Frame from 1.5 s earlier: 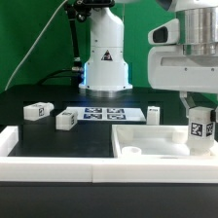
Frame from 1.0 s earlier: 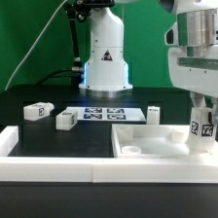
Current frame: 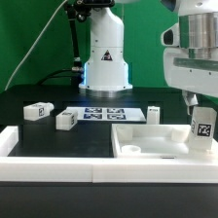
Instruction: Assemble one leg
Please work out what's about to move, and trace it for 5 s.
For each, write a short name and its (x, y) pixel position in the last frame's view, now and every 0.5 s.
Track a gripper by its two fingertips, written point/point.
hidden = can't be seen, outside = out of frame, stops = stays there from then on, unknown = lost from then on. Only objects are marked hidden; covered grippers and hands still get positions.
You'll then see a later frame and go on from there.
gripper: (199, 117)/outside (188, 118)/outside (186, 119)/outside (183, 121)/outside (194, 121)/(211, 120) (193, 120)/(212, 122) (196, 120)/(210, 124) (200, 120)/(205, 124) (201, 118)/(208, 127) (194, 117)/outside (186, 118)/outside

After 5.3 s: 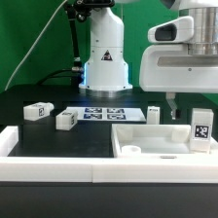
white table leg with tags: (201, 133) (198, 132) (197, 132) (196, 133) (197, 133) (198, 134) (200, 134) stops
gripper: (182, 119)/outside (178, 121)/outside (189, 121)/(207, 121) (189, 121)/(207, 123) (192, 122)/(207, 124) (196, 122)/(205, 126) (200, 122)/(200, 126) (201, 121)/(199, 127) (188, 120)/(200, 129) (186, 118)/(216, 126) (185, 120)/outside

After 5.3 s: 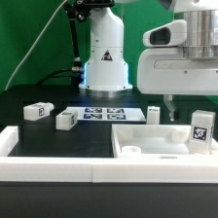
gripper: (181, 121)/outside (191, 122)/(212, 123) (194, 121)/(210, 124) (199, 121)/(209, 125) (208, 122)/(207, 125) (210, 122)/(205, 125) (206, 120)/(205, 127) (196, 117)/outside (189, 118)/outside (180, 120)/outside (191, 120)/(210, 122)

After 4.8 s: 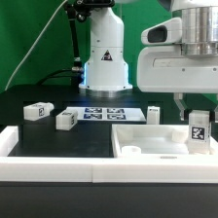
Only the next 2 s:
white table leg with tags: (199, 134) (199, 134) (200, 134) (196, 134) (191, 134)
white square tabletop: (163, 145) (163, 145) (163, 145) (160, 144) (156, 142)
gripper: (187, 120)/(215, 122) (191, 120)/(209, 122) (196, 120)/(206, 122) (201, 120)/(202, 123) (194, 119)/(190, 122)

